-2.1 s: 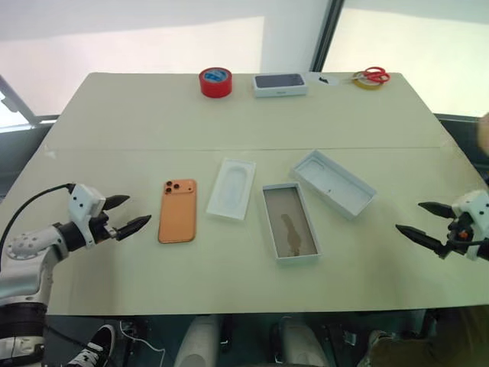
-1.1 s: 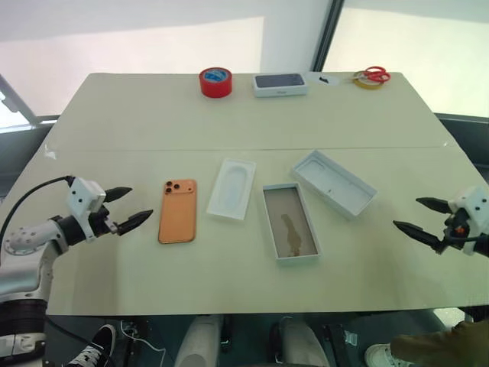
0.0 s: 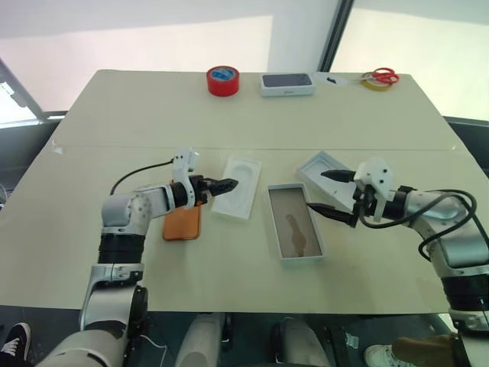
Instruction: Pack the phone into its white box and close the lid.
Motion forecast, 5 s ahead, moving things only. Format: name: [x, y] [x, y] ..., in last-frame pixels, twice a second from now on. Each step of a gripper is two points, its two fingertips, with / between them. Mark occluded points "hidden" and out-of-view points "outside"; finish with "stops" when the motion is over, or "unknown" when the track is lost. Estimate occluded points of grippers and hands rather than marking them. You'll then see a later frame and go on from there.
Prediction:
white insert tray: [237, 188] [239, 189] [239, 184] [232, 166] [241, 152] [253, 166] [268, 184] [272, 191] [269, 191] stops
white box base: [296, 222] [296, 222] [295, 222] [291, 216] [274, 193] [274, 193] [274, 193] [272, 193] [269, 193] stops
left gripper: [238, 182]/[232, 187] [231, 189]/[228, 192] [227, 182]/[224, 185] [220, 166]/[218, 171] [227, 155]/[224, 159] [241, 165]/[237, 169] [256, 178]/[252, 182] [241, 185]/[240, 189] [196, 195]/[202, 200] [162, 203]/[164, 206] [159, 208]/[156, 211]
right gripper: [320, 174]/[306, 203] [319, 171]/[306, 202] [311, 227]/[309, 259] [293, 244]/[293, 252] [272, 214]/[270, 228] [287, 200]/[283, 222] [308, 189]/[301, 209] [300, 184]/[294, 199] [272, 192]/[271, 197] [234, 189]/[236, 191] [200, 198]/[201, 199]

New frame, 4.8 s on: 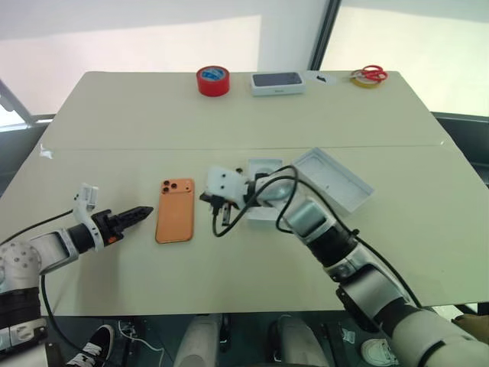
orange phone: [176, 210] [181, 209] [186, 207] [184, 206] [184, 202] [182, 201] [182, 193] [189, 191] [202, 181] [221, 178] [240, 188]
white insert tray: [267, 190] [268, 191] [270, 191] [267, 191] [264, 191] [264, 191] [263, 191] [264, 192] [251, 191] [240, 190] [241, 190]
white box base: [267, 193] [268, 194] [270, 194] [267, 194] [264, 193] [264, 193] [263, 194] [264, 195] [251, 194] [240, 193] [241, 193]
left gripper: [153, 208]/[150, 211] [168, 208]/[164, 211] [183, 207]/[179, 212] [191, 210]/[186, 214] [193, 211]/[189, 215] [191, 210]/[187, 213] [192, 201]/[188, 205] [199, 200]/[194, 203] [212, 189]/[208, 193] [230, 185]/[226, 190] [248, 190]/[242, 194]
right gripper: [199, 196]/[201, 198] [200, 199]/[201, 201] [201, 202]/[202, 205] [200, 202]/[201, 205] [199, 203]/[199, 206] [212, 204]/[213, 212] [259, 218]/[259, 241] [261, 219]/[260, 224] [261, 202]/[258, 218] [271, 186]/[267, 211] [279, 180]/[274, 203]

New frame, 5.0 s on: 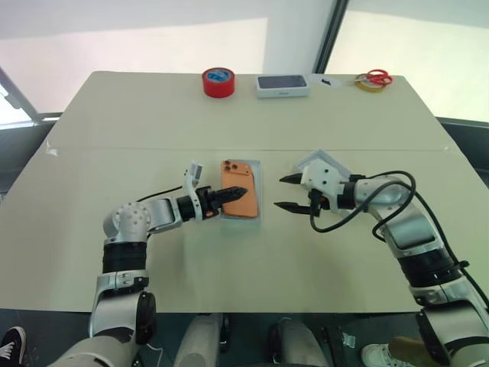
orange phone: [240, 188] [241, 190] [241, 190] [270, 193] [281, 195] [279, 196] [278, 195] [276, 195] stops
white box base: [241, 193] [241, 193] [241, 193] [270, 196] [281, 198] [279, 199] [278, 198] [276, 198] stops
white box lid with phone picture: [336, 183] [335, 183] [335, 183] [337, 183] [338, 183] [337, 183] [336, 182] [334, 182] [332, 182] [315, 182] [278, 182]
left gripper: [248, 190]/[242, 194] [235, 189]/[231, 192] [209, 193]/[206, 195] [249, 203]/[246, 205] [262, 206]/[259, 208] [255, 205]/[252, 207] [229, 190]/[237, 205] [217, 190]/[226, 217] [216, 196]/[224, 225] [216, 195]/[224, 218] [216, 190]/[220, 205]
right gripper: [279, 180]/[274, 203] [279, 178]/[273, 201] [276, 193]/[277, 195] [300, 203]/[301, 205] [307, 212]/[308, 214] [301, 211]/[302, 213] [319, 193]/[309, 211] [328, 187]/[315, 214] [327, 194]/[322, 208] [312, 199]/[311, 203] [277, 200]/[277, 203]

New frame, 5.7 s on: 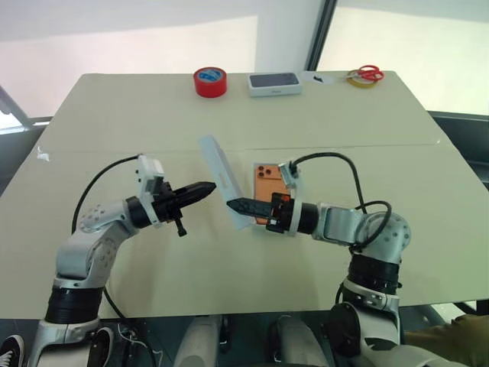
white box lid with phone picture: [226, 182] [230, 183] [226, 190] [243, 183] [259, 177] [275, 170] [278, 172] [281, 173] [282, 177] [283, 181] [280, 189]
left gripper: [216, 184]/[214, 187] [222, 198]/[220, 201] [206, 180]/[203, 183] [226, 184]/[224, 187] [247, 186]/[244, 189] [267, 189]/[265, 192] [255, 178]/[253, 181] [243, 167]/[241, 170] [251, 175]/[249, 178] [260, 183]/[258, 187] [257, 195]/[255, 198]
right gripper: [227, 202]/[228, 204] [225, 200]/[226, 202] [224, 200]/[225, 203] [247, 189]/[248, 192] [273, 180]/[275, 182] [300, 170]/[301, 173] [305, 168]/[307, 171] [312, 168]/[313, 171] [308, 177]/[309, 180] [303, 185]/[304, 188] [301, 195]/[303, 198]

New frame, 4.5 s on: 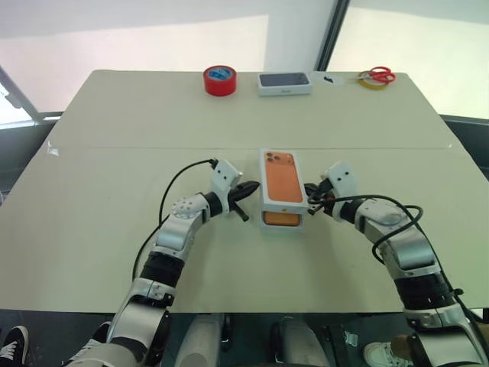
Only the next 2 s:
white box lid with phone picture: [283, 181] [280, 189] [279, 196] stops
left gripper: [260, 183]/[258, 187] [257, 195]/[255, 198] [256, 194]/[254, 196] [258, 160]/[256, 163] [265, 184]/[263, 187]
right gripper: [303, 185]/[304, 188] [301, 195]/[303, 198] [304, 199]/[305, 202] [311, 187]/[313, 189] [300, 213]/[300, 216]

